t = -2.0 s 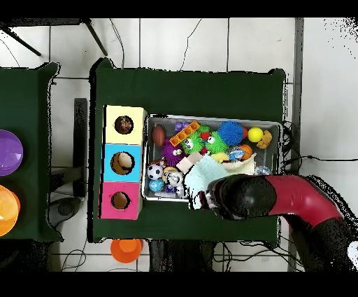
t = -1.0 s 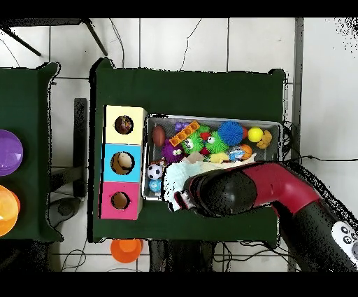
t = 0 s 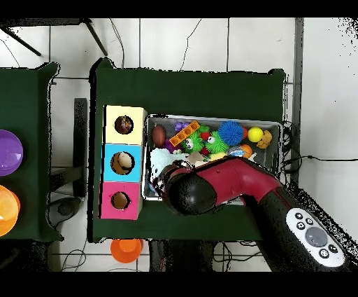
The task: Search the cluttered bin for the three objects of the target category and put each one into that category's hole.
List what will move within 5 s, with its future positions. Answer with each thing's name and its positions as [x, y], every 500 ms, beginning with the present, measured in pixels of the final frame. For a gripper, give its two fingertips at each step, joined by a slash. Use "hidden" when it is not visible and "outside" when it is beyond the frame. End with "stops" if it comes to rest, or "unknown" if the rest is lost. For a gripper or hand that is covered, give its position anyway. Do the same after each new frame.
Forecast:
light blue cloth: [169, 167] [172, 164] [174, 161] stops
gripper: [166, 169]/[166, 169] [171, 171]/[175, 168] [175, 176]/[185, 169] [178, 176]/[188, 169] [194, 172]/[204, 166] [216, 175]/[226, 170] [224, 179]/[233, 173] [220, 178]/[228, 172] [222, 174]/[222, 174] [222, 173]/[222, 173] [225, 172]/[225, 172]

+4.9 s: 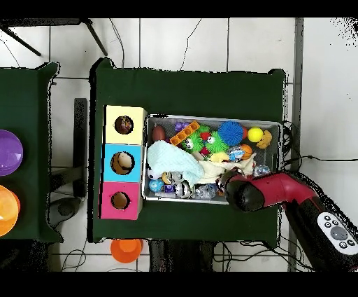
cream cloth: [226, 172] [225, 171] [222, 168] [217, 165] [212, 163] [212, 165] [214, 166] stops
gripper: [224, 172]/[224, 172] [224, 172]/[224, 172] [221, 169]/[221, 169] [214, 162]/[214, 162] [206, 161]/[206, 161] [199, 168]/[205, 163] [200, 172]/[209, 165] [213, 175]/[222, 168] [235, 179]/[245, 174] [246, 179]/[257, 175] [245, 176]/[255, 172]

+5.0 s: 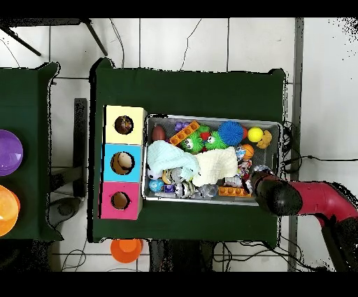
gripper: [245, 176]/[254, 171] [241, 170]/[250, 165] [241, 165]/[250, 160] [241, 165]/[250, 160] [238, 165]/[247, 160] [233, 171]/[242, 166] [232, 170]/[240, 165] [232, 171]/[240, 165] [234, 174]/[240, 169] [238, 173]/[238, 173] [241, 173]/[241, 173]

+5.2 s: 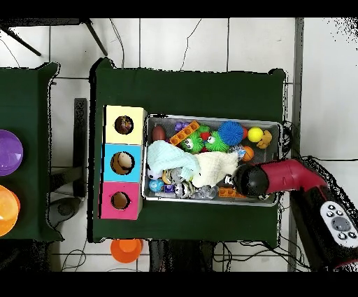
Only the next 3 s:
red and white wrapped item: hidden hidden [240, 190] [222, 181] [197, 174] [176, 172] [164, 170]
gripper: [245, 176]/[245, 176] [258, 186]/[258, 186] [245, 183]/[245, 183] [226, 172]/[226, 172] [189, 170]/[189, 170] [161, 172]/[161, 172] [153, 164]/[153, 164]

